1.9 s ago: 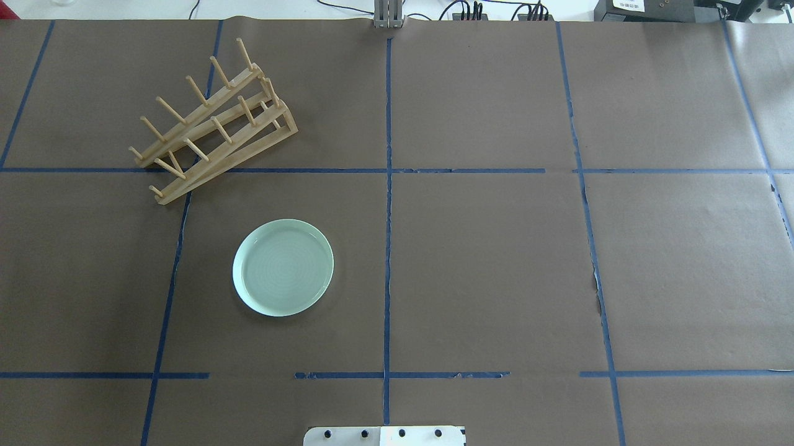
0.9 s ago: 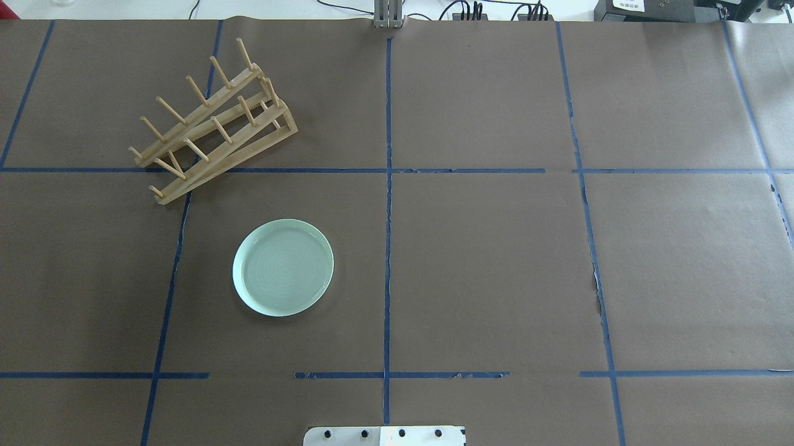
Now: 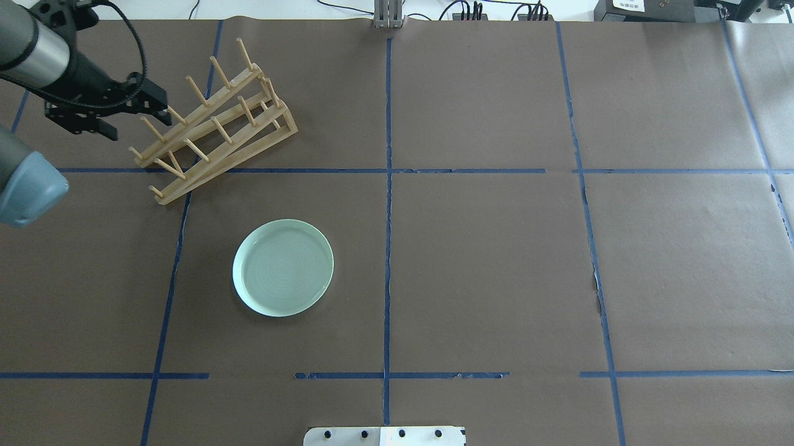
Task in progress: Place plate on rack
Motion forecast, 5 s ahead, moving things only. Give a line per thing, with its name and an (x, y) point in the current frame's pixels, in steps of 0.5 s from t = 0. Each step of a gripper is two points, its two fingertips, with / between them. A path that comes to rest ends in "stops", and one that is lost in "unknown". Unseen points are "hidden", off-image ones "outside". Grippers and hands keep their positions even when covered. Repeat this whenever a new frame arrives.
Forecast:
pale green plate: (283, 268) (283, 268) (283, 268) (281, 267) (280, 267) (278, 267) (282, 265) (299, 211) (308, 119) (263, 47) (228, 26)
robot's left gripper: (118, 136)/(168, 123) (235, 183)/(284, 165) (294, 225)/(339, 210) (307, 252)/(343, 242) (311, 258)/(333, 252) (316, 259)/(326, 257) (328, 255)/(329, 254) (338, 195)/(339, 195) (337, 74)/(338, 74) outside outside

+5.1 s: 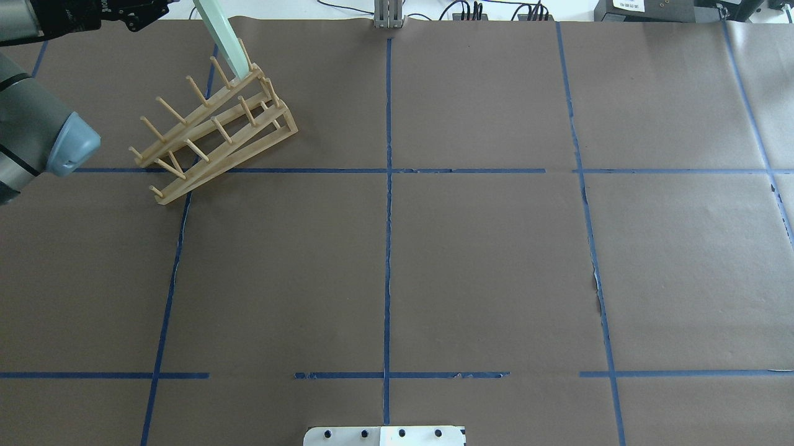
pale green plate: (220, 24) (209, 32) (212, 31) (219, 39) (227, 50) (234, 63) (240, 69) stops
robot's left gripper: outside outside outside (210, 4)/(210, 3) (218, 19)/(218, 18) (228, 38)/(228, 37) (229, 44)/(232, 38) (213, 70)/(232, 41) (144, 107)/(184, 89) (3, 118)/(54, 124) outside

